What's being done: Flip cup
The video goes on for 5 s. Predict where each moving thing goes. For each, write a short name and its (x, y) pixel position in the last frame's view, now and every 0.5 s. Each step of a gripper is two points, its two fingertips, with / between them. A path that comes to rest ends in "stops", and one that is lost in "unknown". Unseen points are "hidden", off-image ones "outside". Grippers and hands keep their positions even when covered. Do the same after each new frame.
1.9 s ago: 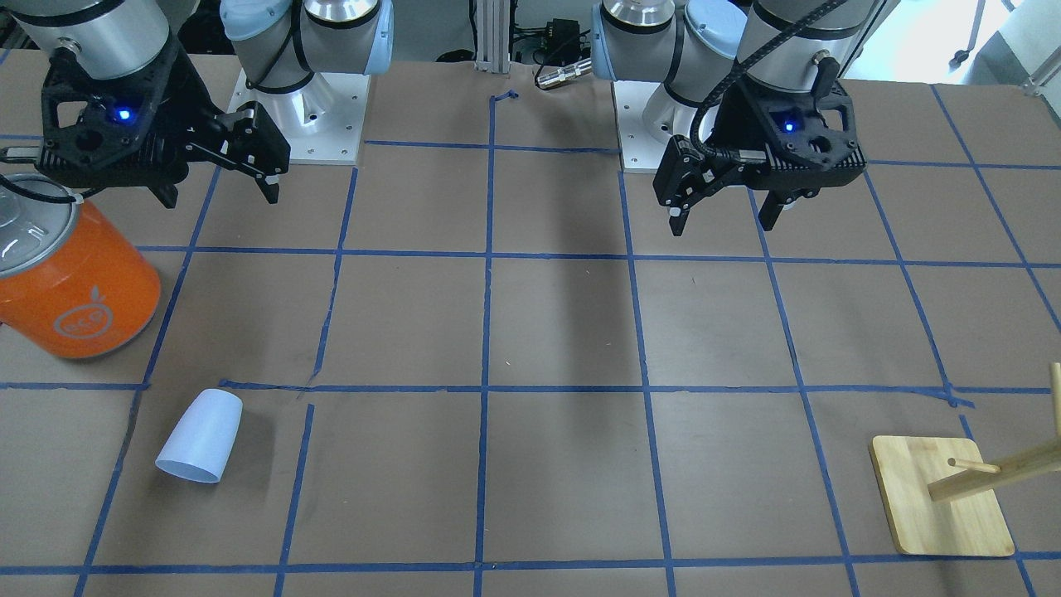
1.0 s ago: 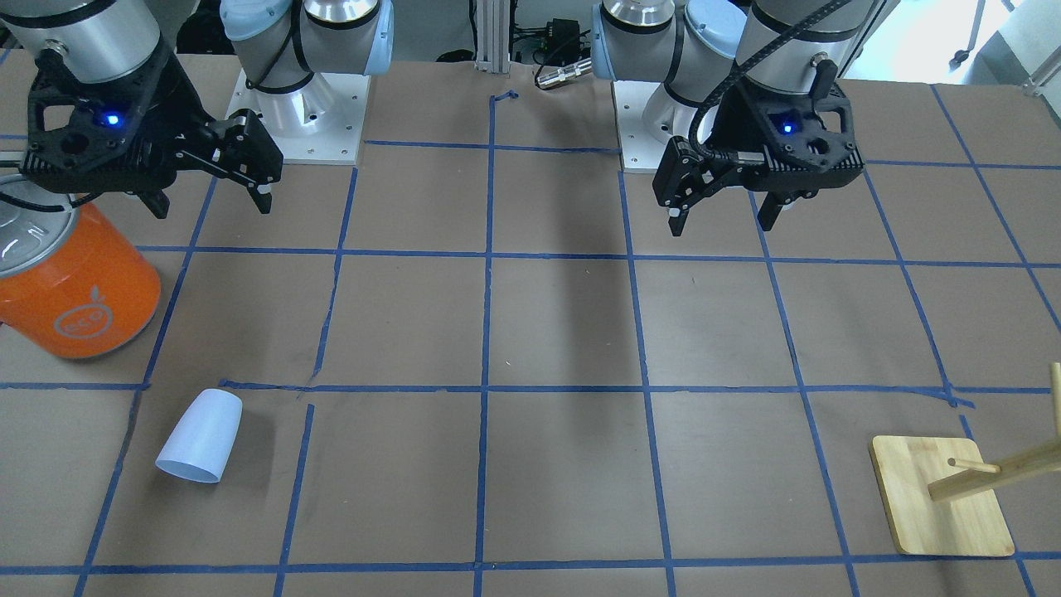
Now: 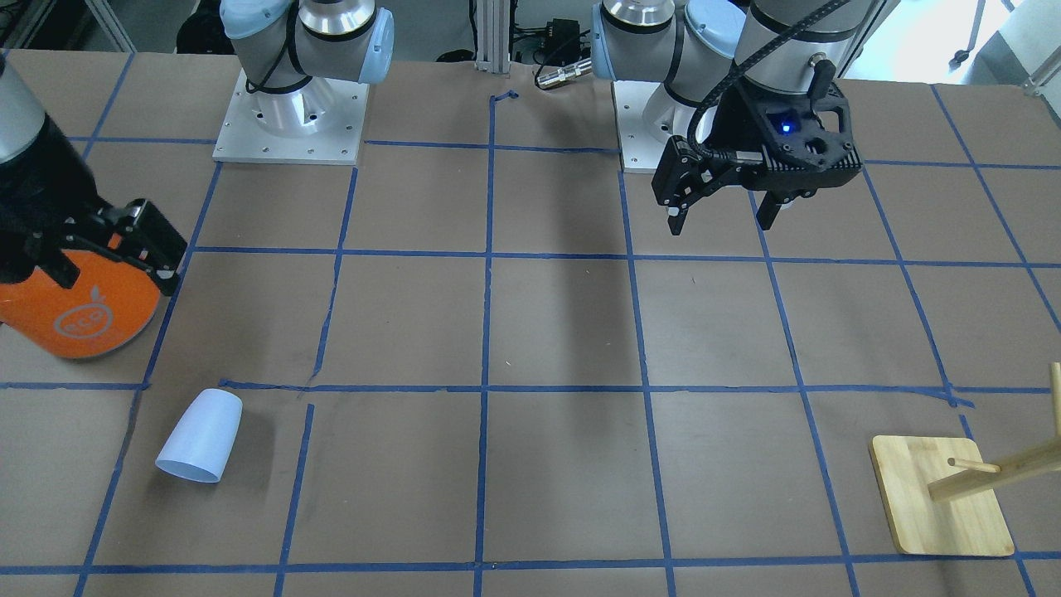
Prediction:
light blue cup: (201, 436) (201, 436) (201, 436) (201, 436) (201, 436) (203, 434) (209, 428) (216, 422) (294, 407) (383, 390) (441, 378)
robot's right gripper: (172, 289)/(80, 283) (160, 401)/(76, 390) (186, 457)/(115, 440) (208, 465)/(142, 448) (223, 459)/(159, 445) (232, 457)/(168, 446) (225, 461)/(177, 456) (223, 452)/(200, 452) (312, 417)/(289, 424) (412, 387)/(395, 402) (472, 363)/(466, 382)

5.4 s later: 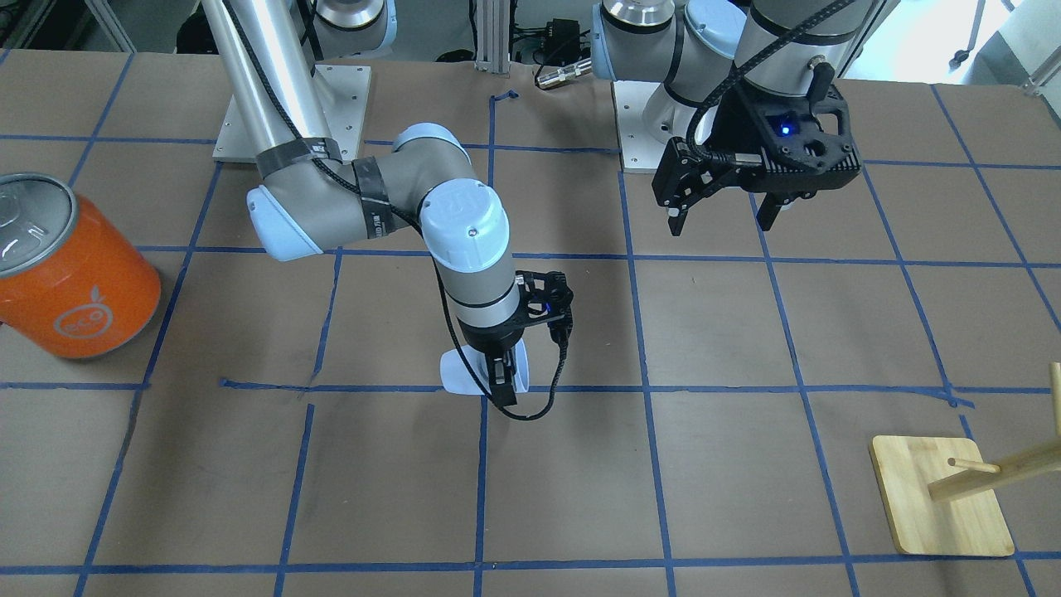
light blue cup: (486, 370) (503, 374) (515, 376) (517, 376) (526, 376) (536, 376) (539, 378) (537, 380) (536, 381) (551, 393) (586, 420)
robot's left gripper: (756, 224)/(674, 229) (755, 224)/(674, 229) (755, 224)/(674, 229) (751, 225)/(670, 228) (743, 251)/(667, 251) (708, 297)/(641, 293) (696, 337)/(638, 334) (620, 350)/(575, 342) (579, 364)/(544, 355) (559, 368)/(532, 362) (531, 372)/(527, 371)
robot's right gripper: (507, 365)/(508, 383) (530, 371)/(532, 388) (534, 370)/(537, 388) (536, 368)/(538, 389) (534, 362)/(538, 396) (532, 353)/(537, 401) (504, 348)/(500, 400) (435, 331)/(404, 392) (362, 283)/(290, 333) (273, 177)/(172, 209) (239, 180)/(136, 189)

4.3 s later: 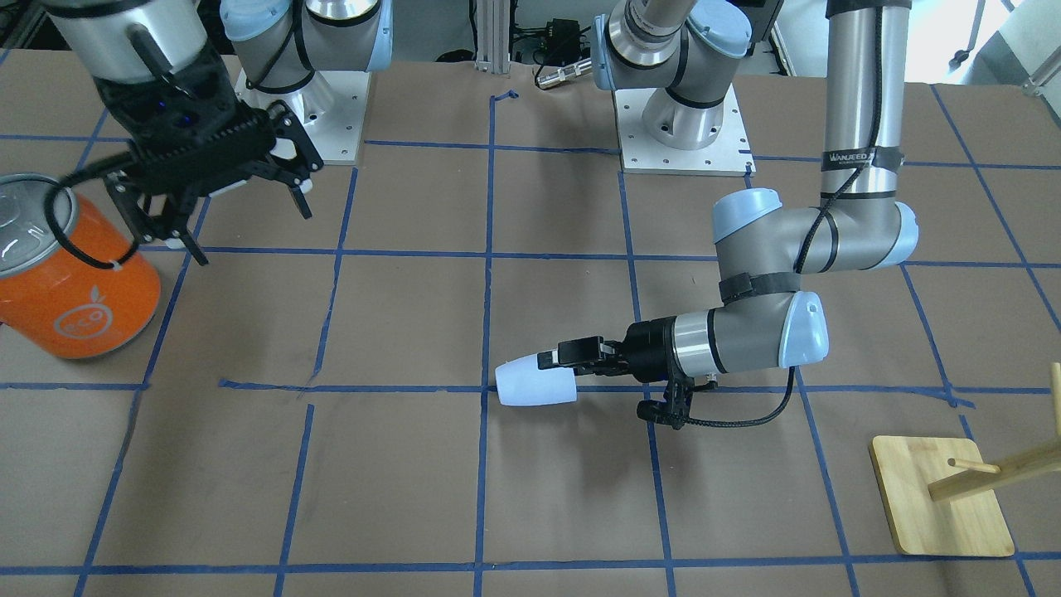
light blue cup: (535, 381) (571, 409) (606, 436) (642, 463) hidden hidden hidden hidden (753, 469) stops
robot's left gripper: (567, 367)/(536, 360) (538, 367)/(526, 364) (537, 397)/(534, 397) (610, 444)/(606, 444) (700, 481)/(696, 480) (729, 469)/(726, 468) (727, 461)/(724, 460) (749, 461)/(715, 454) (771, 436)/(696, 422) (746, 324)/(663, 310) (729, 254)/(647, 244)
robot's right gripper: (303, 215)/(210, 255) (248, 177)/(144, 194) (219, 182)/(115, 183) (211, 186)/(105, 184) (208, 189)/(102, 188) stops

